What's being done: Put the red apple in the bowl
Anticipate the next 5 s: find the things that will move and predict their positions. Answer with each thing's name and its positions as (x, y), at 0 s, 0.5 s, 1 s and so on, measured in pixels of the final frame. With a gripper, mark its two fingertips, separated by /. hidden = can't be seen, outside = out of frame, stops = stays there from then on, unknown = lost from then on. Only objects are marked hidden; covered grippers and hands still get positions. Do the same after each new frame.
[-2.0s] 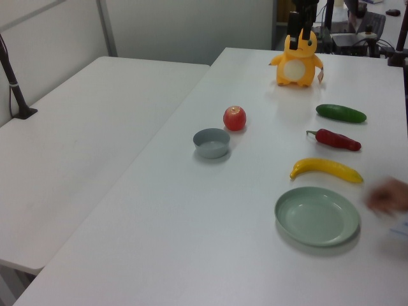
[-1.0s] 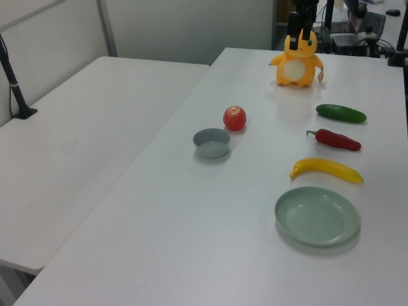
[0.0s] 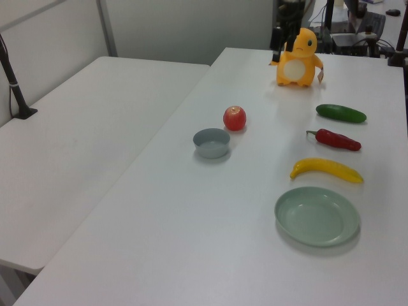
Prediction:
red apple: (235, 119) (235, 119) (235, 119) (235, 119) (235, 119) (235, 119) (233, 120) (232, 121) (231, 121) (229, 110) (232, 100)
gripper: (288, 52)/(276, 61) (265, 67)/(253, 77) (256, 78)/(243, 87) (249, 88)/(236, 97) (246, 99)/(233, 107) (244, 108)/(231, 117) (238, 112)/(226, 122) (236, 114)/(226, 122) (236, 113)/(226, 121) (233, 103)/(224, 111) (237, 93)/(228, 100)

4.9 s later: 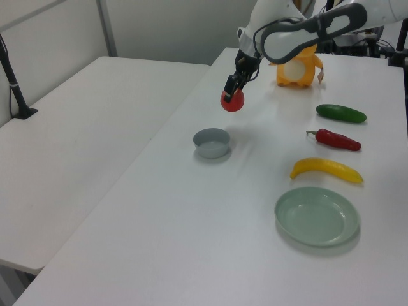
red apple: (232, 99) (230, 105) (225, 115) (215, 126) (209, 131) (208, 131) (208, 128) (210, 134) (213, 139) stops
gripper: (237, 94)/(227, 101) (233, 99)/(224, 106) (229, 108)/(220, 116) (219, 116)/(209, 124) (213, 125)/(203, 132) (213, 124)/(203, 132) (213, 120)/(203, 128) (215, 119)/(203, 128) (215, 116)/(202, 126) (231, 87)/(217, 95) (274, 68)/(262, 77)

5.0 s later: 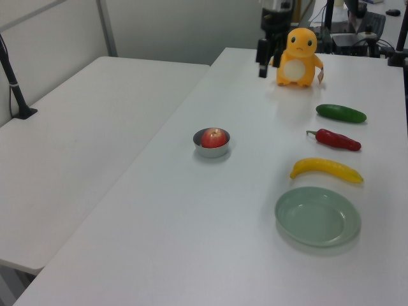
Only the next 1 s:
gripper: (276, 67)/(263, 76) (310, 51)/(297, 61) (312, 41)/(303, 50)

